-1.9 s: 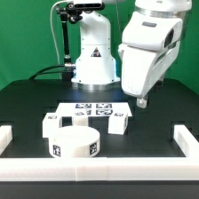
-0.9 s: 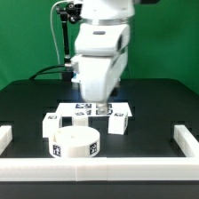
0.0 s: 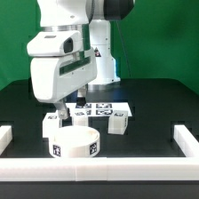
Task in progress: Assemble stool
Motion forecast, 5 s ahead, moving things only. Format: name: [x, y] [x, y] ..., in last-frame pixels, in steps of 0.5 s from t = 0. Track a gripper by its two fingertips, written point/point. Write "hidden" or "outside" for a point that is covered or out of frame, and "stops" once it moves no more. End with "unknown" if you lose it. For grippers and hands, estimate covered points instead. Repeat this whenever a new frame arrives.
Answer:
round white stool seat: [74, 143] [74, 143] [74, 143] [74, 143] [74, 143] [73, 143] [72, 143] [96, 145] [119, 146] [141, 148] [156, 150]
gripper: [66, 116]/[80, 106] [74, 119]/[87, 109] [75, 134]/[88, 122] [76, 138]/[88, 125] [77, 140]/[87, 129] [82, 135]/[82, 134] [82, 135]/[82, 134] [100, 135]/[101, 135] [131, 138]/[132, 137] [145, 140]/[146, 139] [166, 142]/[167, 141]

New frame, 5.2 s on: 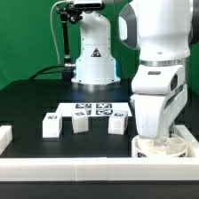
gripper: [167, 142]/[167, 141] [164, 146]/[169, 137] [155, 130]/[166, 117] [117, 116]/[132, 106] [103, 115]/[121, 106] [93, 119]/[121, 114] [95, 119]/[125, 116] [100, 117]/[128, 117] [100, 118]/[128, 118] [100, 119]/[128, 118] [104, 117]/[132, 116]

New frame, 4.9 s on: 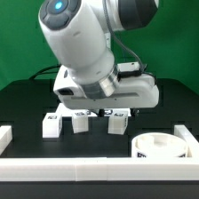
white tagged stool leg: [118, 122] [118, 122] [118, 122] [118, 122] [118, 122] hidden hidden hidden hidden [134, 107] [133, 109]
gripper: [104, 116]/[132, 115] [103, 116]/[131, 117] [104, 116]/[131, 116] [105, 122]/[133, 121] [106, 128]/[134, 126] [114, 128]/[129, 127] [116, 123]/[131, 122] [122, 108]/[138, 106] [123, 116]/[139, 113] [124, 108]/[143, 104] [122, 104]/[142, 100]

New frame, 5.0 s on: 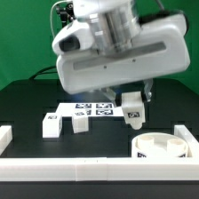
white tagged stool leg: [133, 109] [134, 110] [145, 114] [155, 119] [159, 122] [158, 125] [156, 128] [155, 133] [154, 135] stops
gripper: [122, 104]/[142, 100] [121, 96]/[143, 92] [131, 99]/[153, 95] [138, 98]/[161, 95] [148, 104]/[169, 101] [146, 107]/[168, 104] [145, 111]/[166, 108] [144, 116]/[165, 113] [143, 120]/[164, 117] [133, 118]/[173, 112] [130, 109]/[171, 102]

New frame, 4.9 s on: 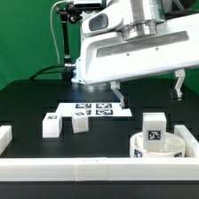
white tagged stool leg: [155, 136] [155, 136] [155, 136] [155, 136] [155, 136] [155, 136] [155, 136] [156, 136] [160, 135] [169, 134] [178, 133]
gripper: [130, 108]/[171, 102] [131, 110]/[171, 104] [130, 110]/[169, 105] [135, 112]/[174, 110] [135, 115]/[174, 113] [134, 122]/[173, 120] [144, 122]/[164, 121] [145, 122]/[166, 121] [152, 121]/[170, 123] [168, 120]/[180, 125] [184, 119]/[189, 125]

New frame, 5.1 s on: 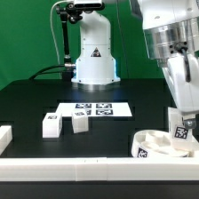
white tagged stool leg: [180, 133] [179, 133] [175, 133] stops
gripper: [186, 119]/[190, 125] [188, 119]/[186, 126] [190, 117]/[186, 128] [189, 104]/[191, 115] [179, 105]/outside [175, 106]/outside [171, 109]/outside [170, 112]/outside [172, 118]/[197, 108] [169, 128]/[187, 117] [172, 125]/[181, 119]

